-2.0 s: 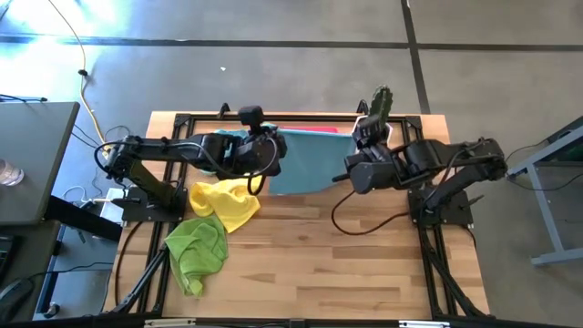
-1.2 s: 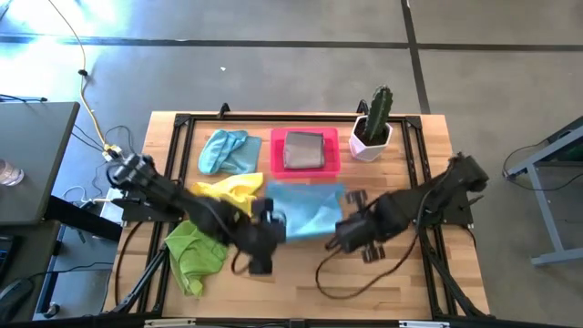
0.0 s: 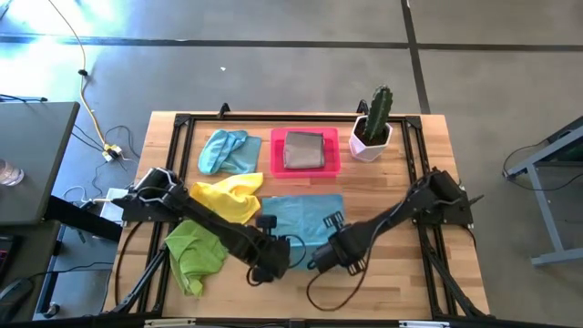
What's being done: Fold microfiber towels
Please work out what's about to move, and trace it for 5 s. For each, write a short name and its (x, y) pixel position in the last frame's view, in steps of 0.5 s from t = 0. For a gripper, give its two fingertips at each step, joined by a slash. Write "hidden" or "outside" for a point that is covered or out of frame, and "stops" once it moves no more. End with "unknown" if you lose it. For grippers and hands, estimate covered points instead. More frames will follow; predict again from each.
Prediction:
blue microfiber towel: (304, 232) (305, 228) (304, 223) (304, 222) (303, 221) (302, 220) (302, 220) (303, 221) (304, 226) (305, 230) (306, 231)
robot's left gripper: (273, 247)/(273, 247) (274, 227)/(274, 227) (273, 207)/(273, 207) (274, 201)/(274, 201) (273, 201)/(273, 201) (271, 197)/(271, 203) (263, 206)/(262, 213) (279, 227)/(278, 234) (275, 236)/(275, 244) (288, 252)/(287, 259) (259, 248)/(257, 255)
robot's right gripper: (342, 242)/(342, 242) (341, 224)/(341, 224) (338, 205)/(338, 205) (335, 202)/(335, 202) (330, 202)/(329, 202) (333, 197)/(331, 189) (339, 202)/(341, 194) (334, 227)/(337, 219) (335, 225)/(338, 217) (335, 219)/(337, 211) (311, 242)/(312, 233)

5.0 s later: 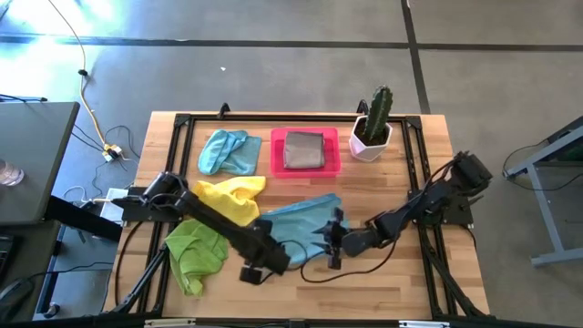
blue microfiber towel: (306, 231) (306, 231) (306, 231) (306, 231) (306, 230) (314, 225) (324, 222) (335, 220) (348, 218) (360, 216) (364, 216)
robot's left gripper: (259, 248)/(257, 255) (244, 266)/(242, 274) (227, 284)/(225, 292) (222, 288)/(220, 297) (224, 287)/(222, 296) (228, 286)/(226, 294) (234, 281)/(232, 289) (238, 279)/(235, 287) (239, 279)/(236, 287) (242, 276)/(240, 284) (245, 275)/(243, 283)
robot's right gripper: (311, 242)/(312, 233) (295, 253)/(296, 244) (276, 271)/(276, 261) (275, 268)/(275, 259) (277, 265)/(277, 265) (300, 237)/(300, 237) (333, 218)/(333, 218) (349, 220)/(349, 220) (366, 212)/(366, 212) (383, 209)/(383, 209) (393, 205)/(401, 202)

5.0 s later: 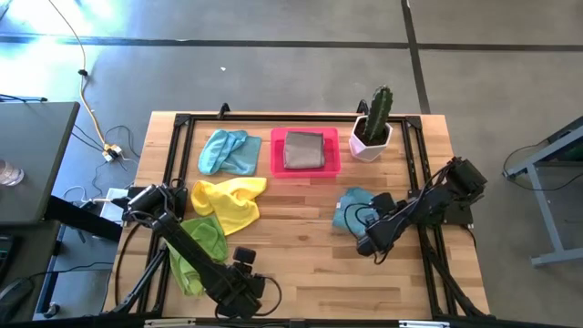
blue microfiber towel: (364, 216) (365, 216) (365, 216) (365, 216) (365, 215) (364, 215) (357, 229) (355, 239) (358, 246) stops
robot's left gripper: (245, 275)/(243, 283) (245, 276)/(243, 284) (245, 279)/(242, 287) (245, 279)/(242, 287) (245, 279)/(242, 287) (245, 278)/(243, 286) (271, 255)/(269, 262) (290, 265)/(288, 273) (320, 265)/(318, 274) (326, 267)/(324, 276) (326, 267)/(324, 275)
robot's right gripper: (393, 205)/(401, 202) (339, 226)/(346, 218) (339, 228)/(346, 220) (339, 224)/(346, 216) (343, 221)/(348, 215) (344, 216)/(344, 216) (340, 236)/(340, 236) (355, 270)/(355, 263) (369, 240)/(373, 229) (373, 224)/(378, 215) (369, 224)/(374, 216)

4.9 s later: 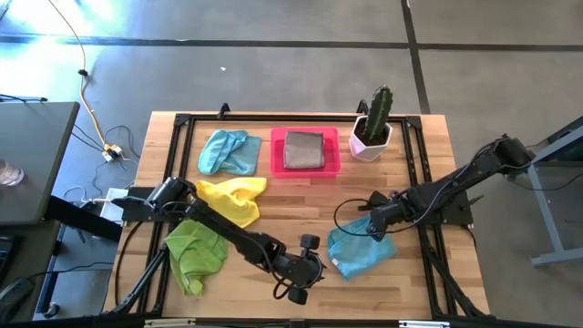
blue microfiber towel: (360, 247) (360, 247) (359, 247) (361, 237) (362, 235) (362, 234) (353, 235) (341, 241) (337, 243) stops
robot's left gripper: (326, 268)/(324, 277) (329, 258)/(327, 267) (329, 258)/(327, 266) (329, 258)/(327, 266) (341, 248)/(340, 257) (345, 240)/(345, 247) (330, 238)/(330, 245) (313, 248)/(311, 255) (310, 245)/(309, 253) stops
robot's right gripper: (370, 224)/(375, 217) (364, 228)/(367, 223) (363, 227)/(363, 227) (367, 215)/(368, 214) (377, 211)/(384, 202) (375, 218)/(382, 211) (364, 220)/(370, 213) (356, 221)/(363, 215) (351, 230)/(357, 225) (350, 233)/(356, 228) (348, 232)/(352, 225)

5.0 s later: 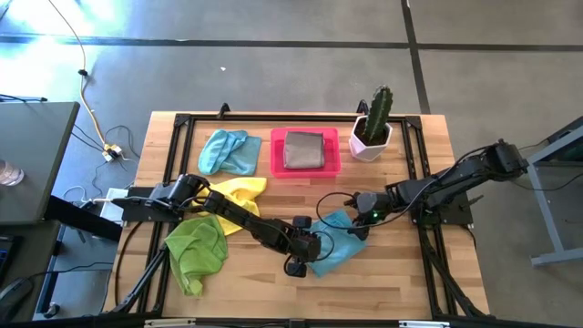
blue microfiber towel: (335, 243) (335, 243) (335, 243) (335, 243) (335, 242) (334, 238) (315, 214) (297, 191) (278, 168) (286, 159) (294, 149)
robot's left gripper: (308, 244)/(307, 252) (309, 244)/(308, 252) (309, 243)/(308, 251) (309, 243)/(308, 251) (309, 243)/(309, 251) (311, 235)/(310, 243) (291, 239)/(291, 247) (274, 258)/(273, 268) (264, 269)/(262, 278) (255, 274)/(253, 283) (254, 275)/(252, 285)
robot's right gripper: (348, 232)/(352, 225) (342, 227)/(348, 220) (344, 235)/(349, 228) (351, 231)/(357, 221) (346, 233)/(352, 224) (348, 230)/(348, 229) (338, 222)/(338, 222) (315, 190)/(315, 190) (277, 159)/(277, 159) (277, 141)/(277, 141) (309, 140)/(309, 140)

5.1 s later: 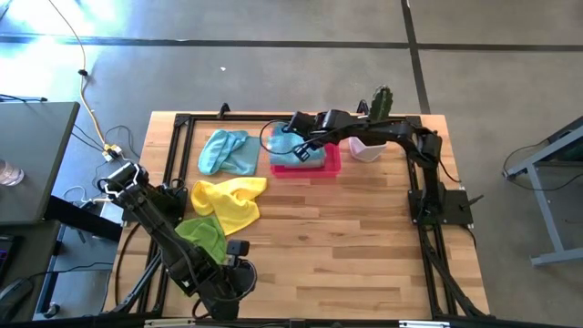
yellow microfiber towel: (228, 202) (228, 202) (228, 202) (228, 202) (228, 202) (235, 209) (255, 230) (274, 250) (279, 256) (278, 259) (279, 261)
robot's left gripper: (254, 275)/(252, 285) (255, 273)/(254, 282) (260, 257)/(259, 266) (242, 228)/(242, 236) (245, 219)/(245, 226) (257, 225)/(257, 227) (280, 260)/(280, 261) (292, 273)/(292, 273) (284, 261)/(284, 261) (284, 250)/(284, 250) (281, 249)/(281, 249)
robot's right gripper: (312, 141)/(312, 141) (314, 150)/(319, 144) (332, 160)/(338, 150) (341, 178)/(344, 168) (342, 185)/(344, 174) (338, 194)/(340, 183) (335, 220)/(335, 208) (304, 258)/(305, 246) (308, 268)/(311, 256) (305, 269)/(308, 257) (328, 239)/(330, 228)

